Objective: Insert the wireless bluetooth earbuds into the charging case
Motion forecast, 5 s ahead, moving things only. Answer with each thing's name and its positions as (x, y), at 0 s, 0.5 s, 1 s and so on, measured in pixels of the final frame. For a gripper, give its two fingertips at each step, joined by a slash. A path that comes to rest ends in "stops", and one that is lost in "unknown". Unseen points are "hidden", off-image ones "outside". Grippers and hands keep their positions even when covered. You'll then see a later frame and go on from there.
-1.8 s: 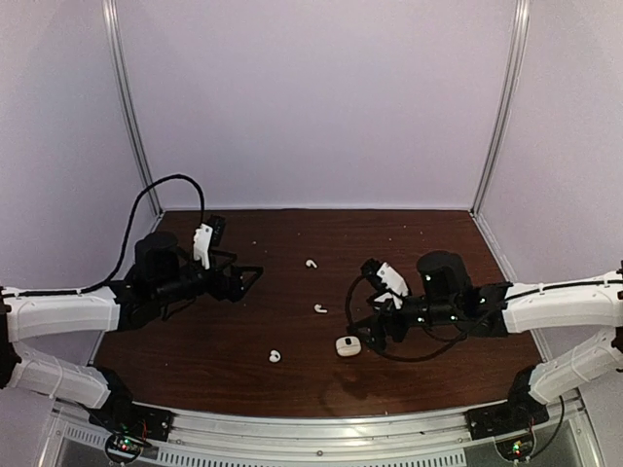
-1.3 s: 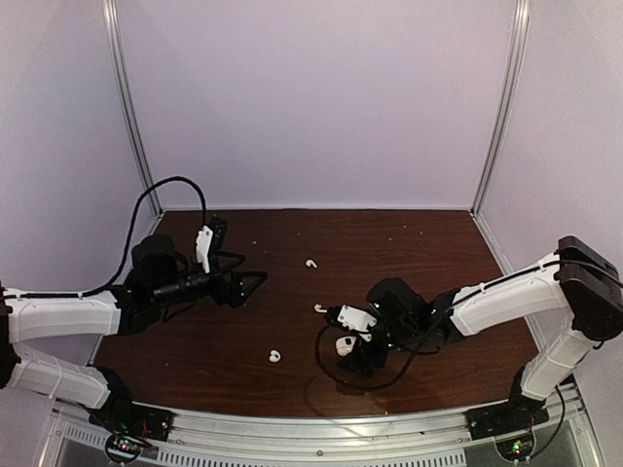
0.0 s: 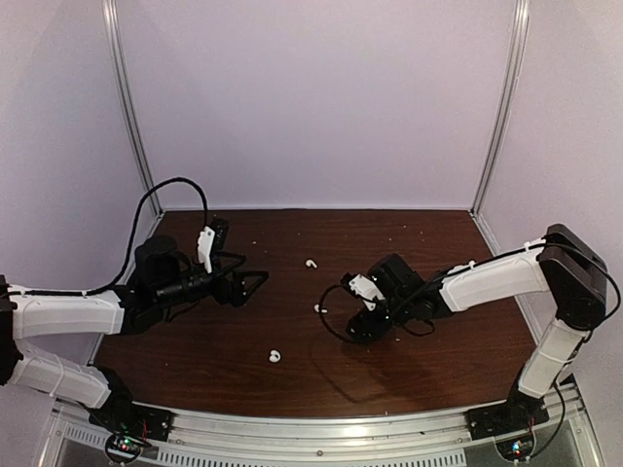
pale pink charging case: hidden hidden hidden (335, 246) (326, 252) (321, 256) (316, 260) (315, 267) (311, 275) (265, 332) (244, 350)
white clip-shaped earbud: (274, 356) (274, 356) (274, 356) (274, 356) (274, 356) (274, 356) (274, 356) (274, 356) (274, 356) (268, 355) (261, 355)
robot's left gripper: (245, 258)/(267, 274) (233, 258)/(259, 270) (219, 254)/(247, 262) (264, 262)/(294, 281) (295, 257)/(324, 280) (304, 255)/(327, 275) (307, 257)/(328, 278) (307, 258)/(326, 275) (309, 264)/(322, 275) (306, 268)/(317, 279) (258, 301)/(278, 314)
robot's right gripper: (349, 331)/(370, 313) (353, 333)/(370, 321) (346, 312)/(361, 304) (326, 239)/(340, 240) (318, 246)/(330, 250) (311, 245)/(322, 250) (307, 250)/(318, 254) (306, 260)/(317, 265) (309, 264)/(321, 269) (328, 248)/(342, 251) (344, 279)/(360, 274)

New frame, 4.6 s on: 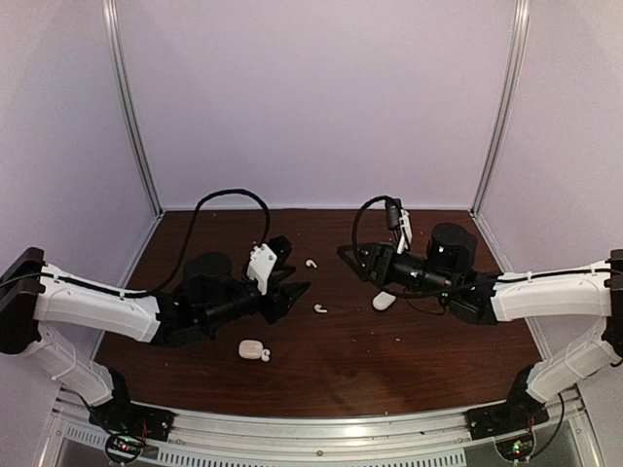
pale pink charging case: (251, 349) (243, 350) (243, 350) hidden hidden hidden hidden hidden (312, 271) (321, 260) (322, 258)
robot's left gripper: (293, 269)/(308, 283) (244, 313)/(266, 323) (226, 346)/(249, 352) (226, 350)/(251, 357) (229, 347)/(253, 354) (225, 342)/(250, 349) (227, 338)/(248, 345) (280, 281)/(294, 293) (314, 260)/(312, 278) (327, 255)/(320, 273) (329, 255)/(319, 273)
robot's right gripper: (338, 252)/(353, 251) (344, 281)/(359, 276) (347, 281)/(363, 276) (350, 283)/(365, 279) (352, 283)/(368, 279) (353, 285)/(369, 281) (354, 285)/(369, 280) (353, 283)/(364, 268) (351, 295)/(358, 258) (322, 299)/(336, 252) (314, 290)/(331, 246)

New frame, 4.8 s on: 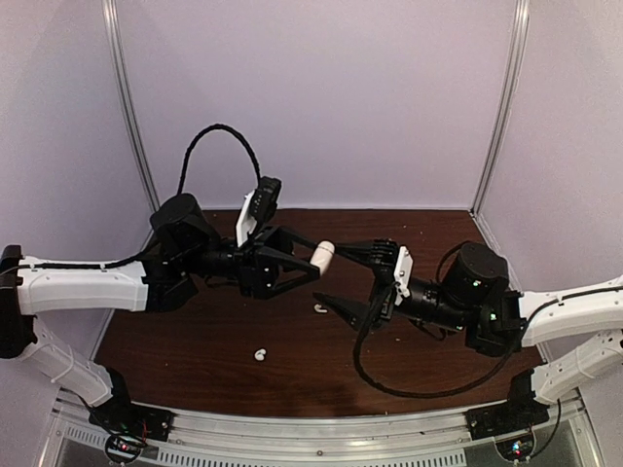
pale pink charging case: (321, 258) (323, 259) (323, 260) (329, 264) (325, 277) (318, 279) (320, 279) (322, 272) (321, 253) (328, 263) (330, 263)
robot's left gripper: (328, 254)/(319, 272) (330, 255)/(320, 272) (329, 255)/(321, 276) (304, 252)/(312, 266) (313, 272)/(322, 285) (324, 277)/(331, 286) (325, 282)/(331, 287) (320, 268)/(323, 274) (321, 246)/(320, 256) (331, 257)/(329, 269) (331, 257)/(329, 268)
robot's right gripper: (314, 294)/(331, 249) (312, 280)/(326, 246) (314, 278)/(326, 251) (323, 278)/(336, 256) (325, 294)/(337, 273) (321, 297)/(332, 276) (322, 299)/(334, 276) (345, 291)/(368, 254) (350, 291)/(357, 261) (333, 283)/(337, 262) (329, 280)/(331, 268)

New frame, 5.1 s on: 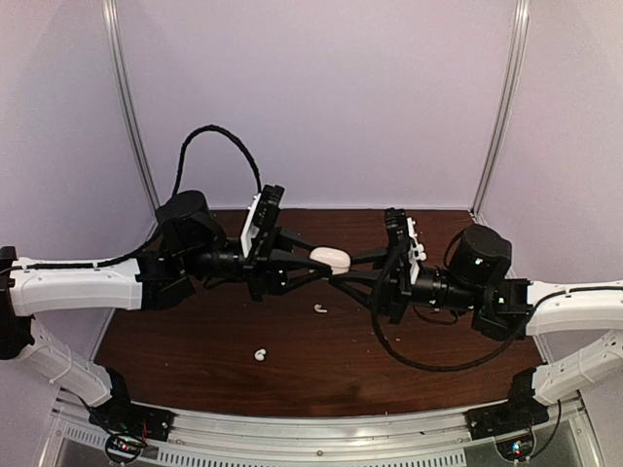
pale pink charging case: (330, 263) (333, 274) (333, 282) (335, 275) (337, 275) (336, 275) (336, 273) (338, 270) (338, 270) (341, 276) (346, 281)
robot's left gripper: (331, 256)/(329, 268) (333, 255)/(332, 272) (331, 272)/(330, 282) (333, 265)/(332, 275) (333, 265)/(332, 275) (333, 267)/(332, 277) (333, 260)/(331, 270) (334, 259)/(333, 270) (334, 259)/(333, 270) (332, 263)/(333, 281) (328, 253)/(331, 267)
robot's right gripper: (330, 279)/(331, 268) (333, 289)/(335, 279) (334, 296)/(336, 285) (330, 295)/(334, 276) (326, 291)/(330, 272) (327, 288)/(330, 272) (328, 285)/(332, 266) (329, 283)/(332, 268) (330, 280)/(332, 269) (335, 290)/(337, 279) (337, 299)/(339, 288)

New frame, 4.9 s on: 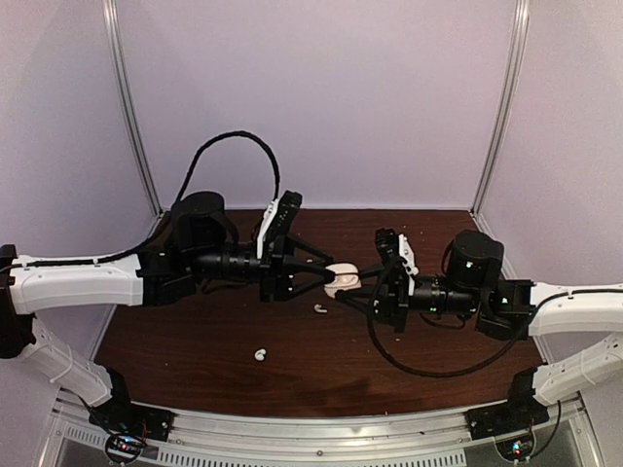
pale pink charging case: (343, 280) (356, 284) (373, 284) (383, 285) (386, 283) (387, 277) (387, 277) (384, 281) stops
white stemmed earbud: (319, 309) (319, 309) (319, 309) (319, 309) (319, 309) (321, 310) (323, 310) (324, 306) (313, 304) (300, 308) (290, 312)
robot's left gripper: (331, 259)/(333, 275) (322, 246)/(327, 263) (293, 230)/(304, 239) (301, 277)/(309, 282) (311, 296)/(318, 301) (313, 305)/(320, 310) (320, 307)/(324, 310) (319, 305)/(322, 308) (310, 295)/(313, 298) (288, 303)/(293, 313) (274, 294)/(285, 308)
robot's right gripper: (336, 297)/(338, 285) (345, 301)/(347, 290) (372, 293)/(374, 283) (378, 299)/(381, 291) (379, 295)/(383, 287) (381, 290)/(384, 282) (381, 289)/(385, 281) (378, 293)/(381, 285) stops

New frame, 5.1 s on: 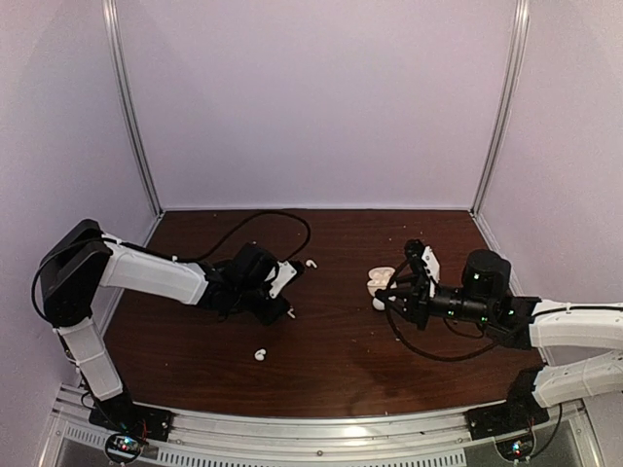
pale pink charging case: (383, 284) (384, 282) (385, 281) (385, 281) (385, 281) (385, 280) (386, 280) (386, 279) (379, 269) (365, 261) (357, 258)
white stemmed earbud: (290, 312) (290, 312) hidden (289, 311) hidden (285, 311) (285, 308) (283, 294) (292, 246) (312, 225) (326, 235)
robot's left gripper: (276, 296)/(287, 309) (281, 295)/(303, 303) (278, 305)/(299, 314) (269, 306)/(287, 316) (277, 302)/(291, 313) (284, 306)/(294, 314) (286, 307)/(291, 312) (285, 298)/(289, 301) (292, 227)/(296, 230) (315, 220)/(317, 227) (330, 233)/(332, 242)
robot's right gripper: (376, 294)/(380, 287) (378, 292)/(382, 286) (378, 292)/(382, 285) (378, 291)/(382, 285) (378, 292)/(382, 285) (379, 291)/(383, 284) (380, 291)/(384, 285) (380, 292)/(384, 285) (370, 279)/(374, 271) (355, 274)/(359, 262) (344, 269)/(348, 257)

